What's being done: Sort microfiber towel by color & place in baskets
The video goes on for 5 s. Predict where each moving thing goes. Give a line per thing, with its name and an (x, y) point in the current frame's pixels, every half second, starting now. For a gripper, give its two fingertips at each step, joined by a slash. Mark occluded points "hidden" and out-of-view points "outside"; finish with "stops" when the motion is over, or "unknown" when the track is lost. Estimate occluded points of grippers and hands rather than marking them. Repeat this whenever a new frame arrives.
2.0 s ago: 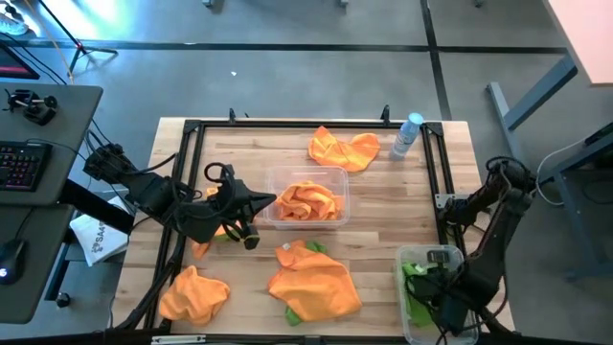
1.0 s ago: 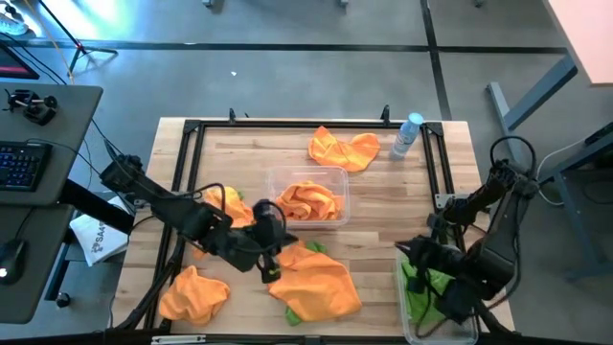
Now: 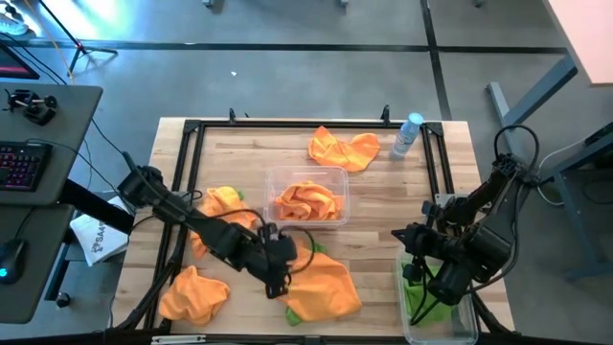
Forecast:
orange towel: (314, 284) (314, 284) (314, 284) (310, 281) (295, 261) (284, 231) (293, 201) (306, 189) (317, 197) (321, 200) (320, 201)
robot's left gripper: (289, 259)/(290, 265) (281, 284)/(280, 289) (281, 284)/(281, 290) (283, 283)/(283, 283) (273, 239)/(273, 239) (268, 203)/(268, 203) (282, 170)/(282, 170) (295, 156)/(295, 156) (321, 169)/(321, 169) (306, 179)/(306, 179) (295, 184)/(295, 184)
robot's right gripper: (392, 232)/(392, 232) (392, 231)/(392, 231) (392, 231)/(392, 231) (392, 231)/(392, 231) (391, 228)/(391, 228) (388, 230)/(388, 230) (371, 218)/(371, 218) (369, 195)/(369, 195) (373, 196)/(373, 196) (392, 193)/(392, 193) (391, 204)/(391, 204)

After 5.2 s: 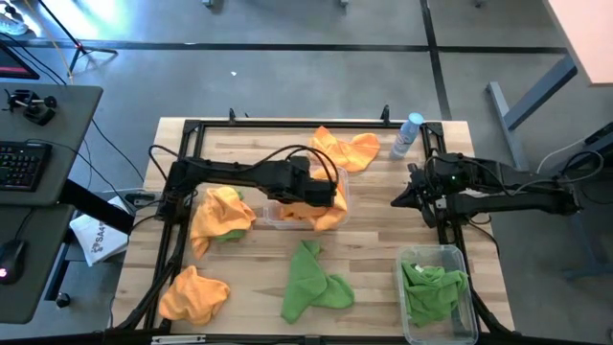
orange towel: (344, 150) (344, 150) (344, 150) (344, 150) (344, 150) (344, 150) (343, 150) (342, 150) (343, 145) (343, 139) (345, 133)
robot's left gripper: (306, 185)/(306, 185) (307, 208)/(307, 208) (306, 207)/(309, 207) (306, 195)/(311, 196) (310, 181)/(314, 183) (298, 172)/(300, 175) (271, 164)/(273, 166) (259, 164)/(260, 166) (259, 166)/(260, 168) (258, 170)/(259, 173) (247, 174)/(248, 176)
robot's right gripper: (391, 205)/(391, 205) (391, 205)/(391, 205) (392, 206)/(392, 206) (390, 199)/(390, 199) (365, 186)/(365, 185) (337, 147)/(341, 143) (335, 146)/(343, 142) (332, 151)/(343, 148) (335, 152)/(341, 150) (341, 136)/(341, 136) (355, 113)/(355, 113)

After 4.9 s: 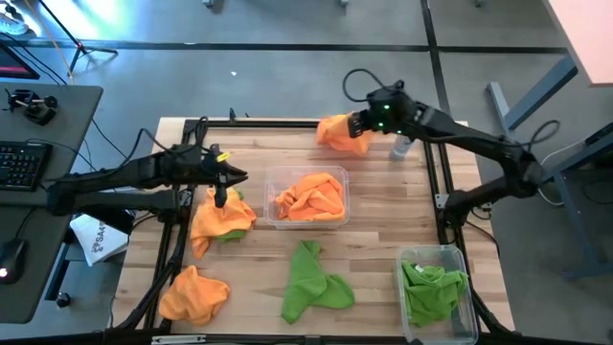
orange towel: (344, 133) (351, 134) (363, 129) (355, 131) (319, 150) (298, 169) (297, 180) (296, 191) stops
robot's left gripper: (247, 175)/(247, 177) (249, 176)/(250, 179) (249, 176)/(250, 179) (243, 185)/(243, 187) (236, 182)/(237, 185) (231, 184)/(231, 187) stops
robot's right gripper: (353, 116)/(353, 116) (366, 104)/(366, 104) (385, 84)/(385, 84) (374, 85)/(374, 85) (316, 102)/(316, 102) (304, 141)/(304, 141) (328, 182)/(328, 182) (304, 195)/(304, 195) (292, 202)/(292, 202) (288, 212)/(288, 212) (285, 207)/(288, 206)

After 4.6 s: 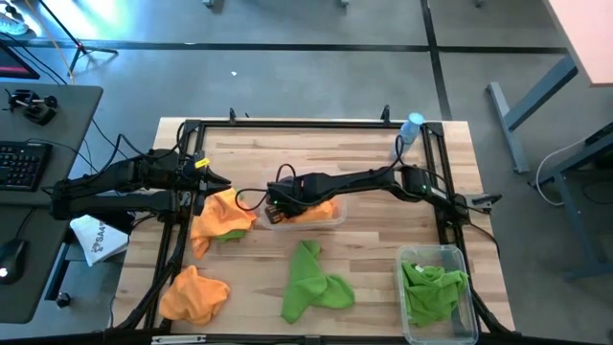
robot's left gripper: (231, 184)/(231, 187) (231, 184)/(231, 187) (231, 184)/(231, 187) (231, 184)/(231, 187) (231, 183)/(232, 186) (232, 181)/(232, 184) (232, 190)/(233, 191) (226, 194)/(226, 195) (228, 194)/(228, 200) (229, 201)/(227, 207) (221, 205)/(221, 205)
robot's right gripper: (287, 212)/(287, 212) (284, 207)/(288, 205) (285, 196)/(293, 192) (309, 185)/(310, 185) (324, 201)/(324, 201) (333, 205)/(333, 205) (365, 196)/(365, 196) (375, 192)/(375, 192) (374, 192)/(374, 192) (374, 187)/(374, 187) (374, 186)/(374, 186)

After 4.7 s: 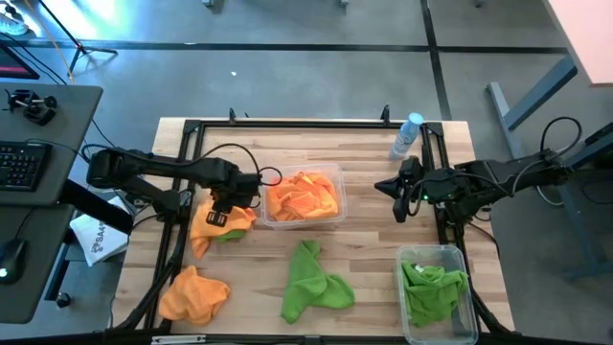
orange towel: (219, 219) (218, 208) (217, 196) (216, 185) (231, 155) (255, 160) (303, 176) (306, 190) (306, 196) stops
robot's left gripper: (229, 202)/(227, 208) (217, 203)/(217, 203) (214, 181)/(214, 181) (204, 151)/(204, 151) (209, 125)/(209, 125) (246, 115)/(246, 115) (287, 144)/(287, 144) (309, 175)/(309, 175) (307, 194)/(307, 194) (301, 200)/(301, 200) (300, 202)/(305, 203)

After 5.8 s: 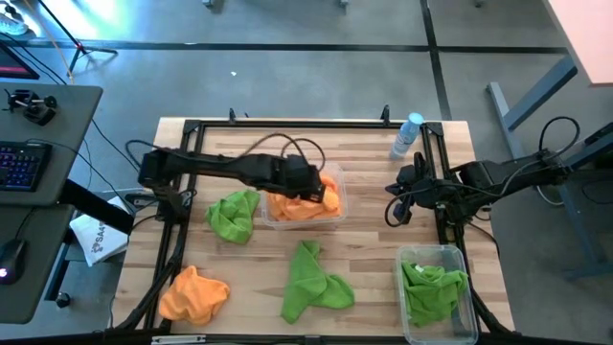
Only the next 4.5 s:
green towel: (313, 285) (313, 285) (313, 285) (313, 285) (313, 285) (313, 284) (313, 283) (312, 282) (325, 273) (340, 262)
robot's left gripper: (302, 189)/(309, 191) (292, 182)/(297, 186) (261, 204)/(264, 210) (228, 215)/(229, 221) (222, 218)/(222, 223) (226, 220)/(226, 226) stops
robot's right gripper: (386, 189)/(386, 189) (375, 197)/(375, 197) (346, 230)/(346, 230) (323, 265)/(324, 263) (313, 283)/(316, 271) (309, 286)/(311, 274) (310, 281)/(310, 280) (302, 278)/(302, 278) (315, 252)/(315, 252) (357, 251)/(357, 251)

